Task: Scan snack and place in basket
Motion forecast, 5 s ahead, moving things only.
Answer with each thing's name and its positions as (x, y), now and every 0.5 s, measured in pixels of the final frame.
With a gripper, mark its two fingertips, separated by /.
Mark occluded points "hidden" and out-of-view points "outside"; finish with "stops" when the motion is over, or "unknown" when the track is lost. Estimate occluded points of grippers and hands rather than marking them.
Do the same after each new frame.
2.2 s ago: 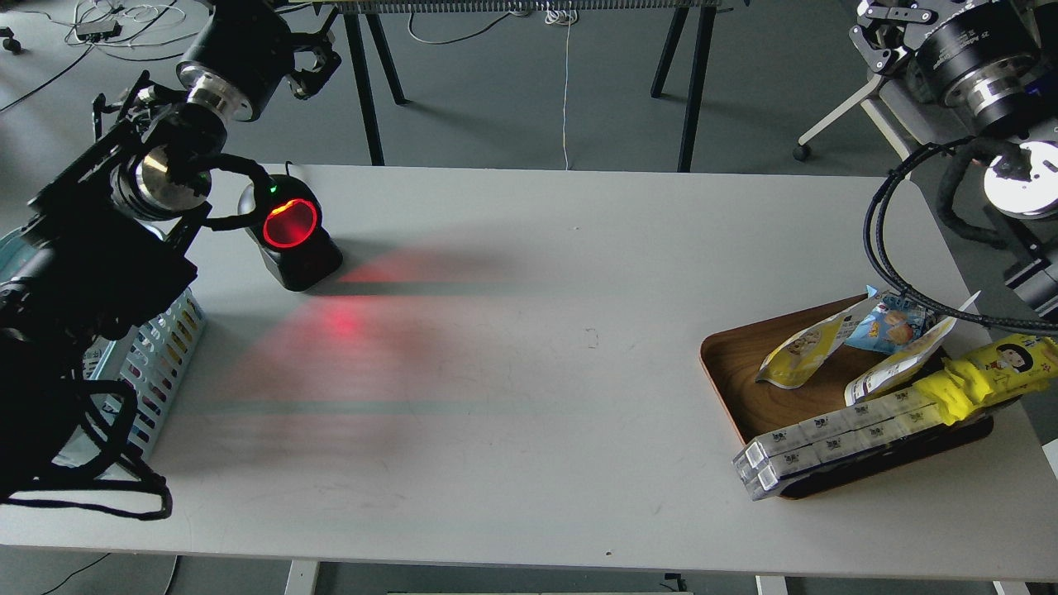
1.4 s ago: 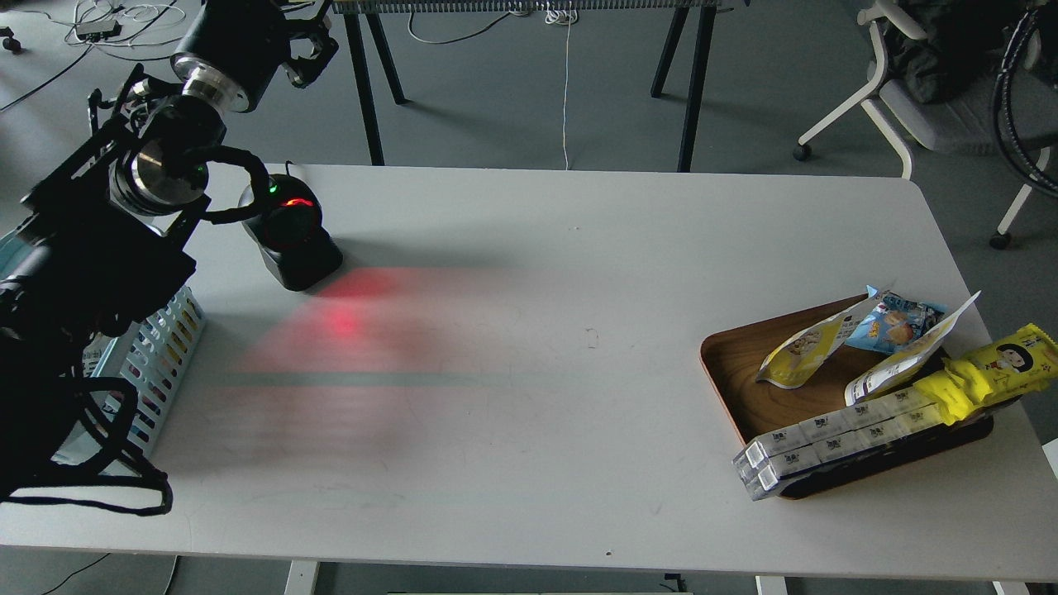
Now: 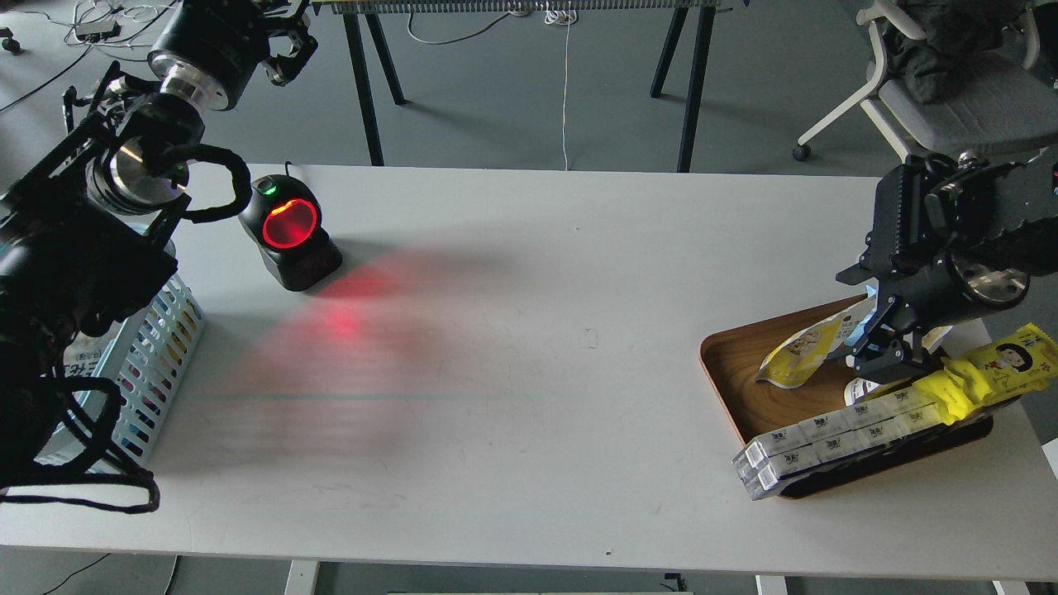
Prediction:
yellow and white snack pouch: (813, 345) (813, 345) (806, 338) (794, 325) (764, 302) (704, 255) (563, 265) (489, 289) (454, 310) (474, 329) (491, 344)
robot's right gripper: (831, 357)/(840, 285) (848, 335)/(855, 300) (842, 322)/(842, 322) (820, 313)/(820, 313) (806, 299)/(806, 299) (741, 248)/(741, 248) (592, 258)/(592, 258) (477, 272)/(477, 272) (483, 299)/(483, 299) (481, 314)/(482, 310) (474, 326)/(490, 267)

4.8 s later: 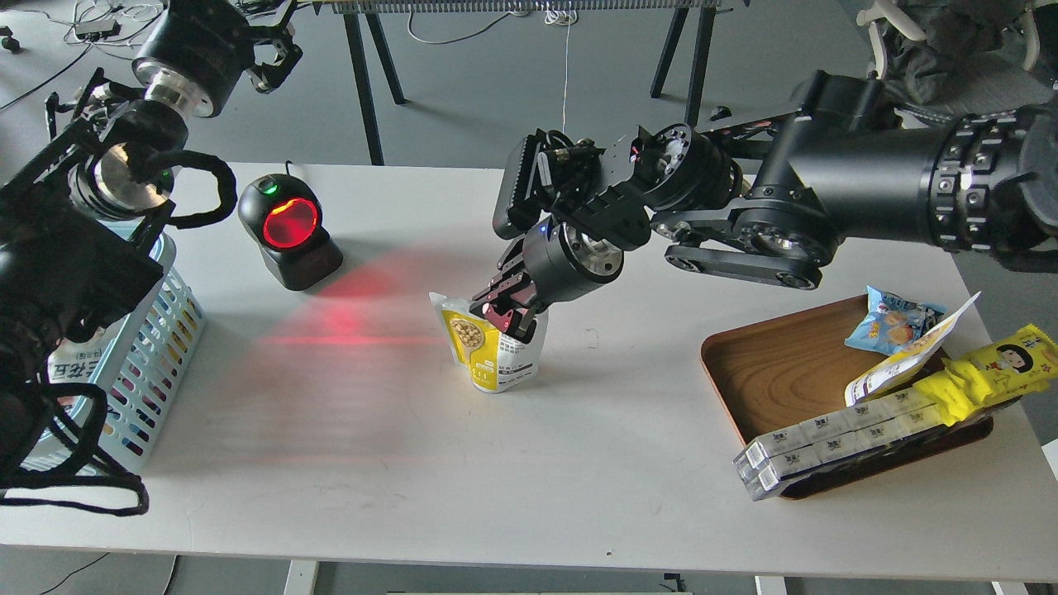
robot's left gripper: outside/(303, 19) outside/(295, 14) outside/(280, 5) outside outside (512, 73)/(458, 62) (525, 250)/(490, 182) (535, 330)/(520, 269) (522, 324)/(513, 297) (519, 321)/(519, 319) (511, 312)/(511, 312)
robot's right gripper: (476, 330)/(488, 287) (501, 300)/(523, 232) (568, 115)/(618, 91) outside outside outside outside/(914, 23) outside/(899, 32) outside/(896, 30) outside/(897, 30) outside/(909, 26)

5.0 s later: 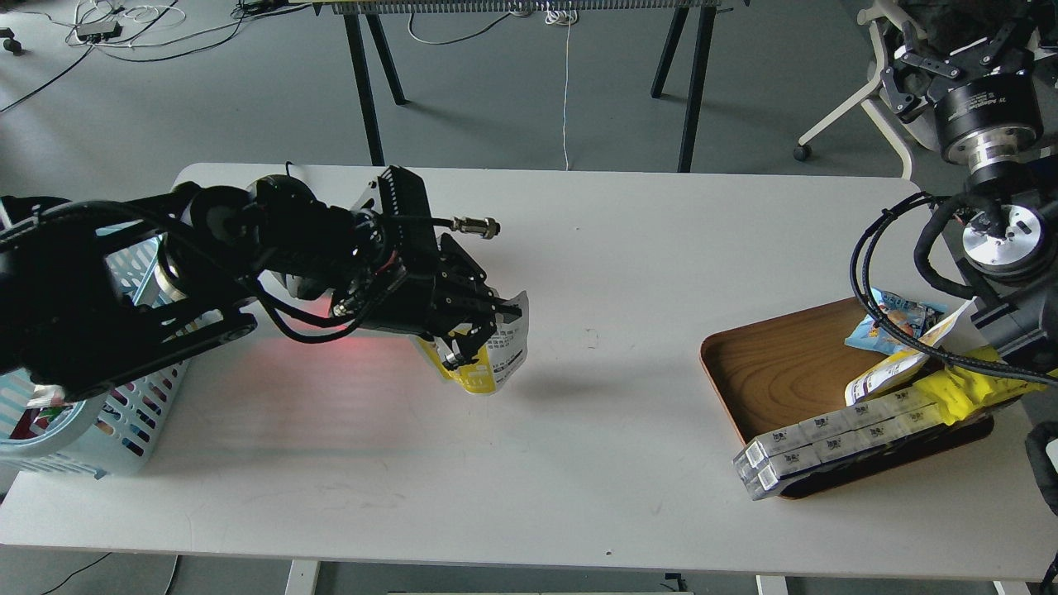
yellow and white snack pouch: (474, 340) (407, 286) (356, 257) (355, 256) (361, 253) (361, 235) (354, 261) (370, 277) (367, 263) (338, 224) (331, 231)
robot's left gripper: (509, 309)/(509, 309) (438, 247)/(438, 247) (382, 216)/(382, 216) (385, 216)/(385, 216) (392, 218)/(391, 218) (390, 191)/(390, 191) (382, 216)/(382, 216) (396, 236)/(396, 236) (398, 224)/(397, 224) (364, 180)/(364, 180) (370, 181)/(369, 180)
robot's right gripper: outside/(909, 26) outside/(919, 23) outside/(931, 19) outside/(953, 13) outside/(953, 12) outside/(952, 13) outside/(953, 12) outside/(947, 12) outside/(948, 4) outside outside

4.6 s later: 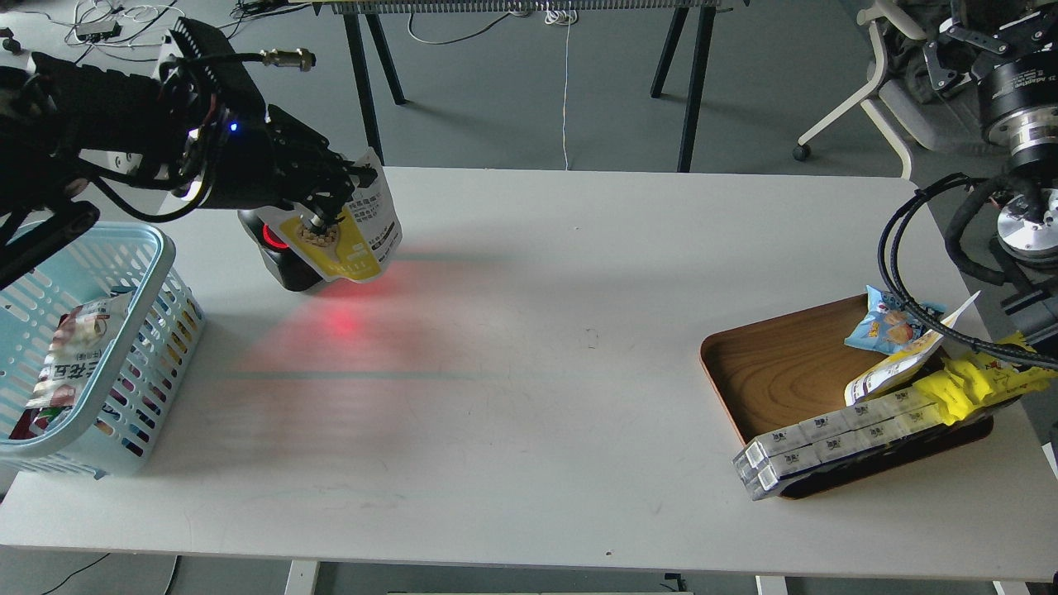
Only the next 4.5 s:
yellow and white snack pouch: (339, 221) (327, 235) (273, 239) (51, 211) (12, 338) (44, 344) (40, 377) stops
robot's left gripper: (364, 175)/(363, 174) (376, 200)/(375, 199) (294, 180)/(293, 179) (26, 152)/(25, 151) outside (16, 252)/outside outside outside outside unknown
robot's right gripper: outside outside outside/(960, 1) outside/(959, 3) outside/(968, 0) outside outside outside outside unknown

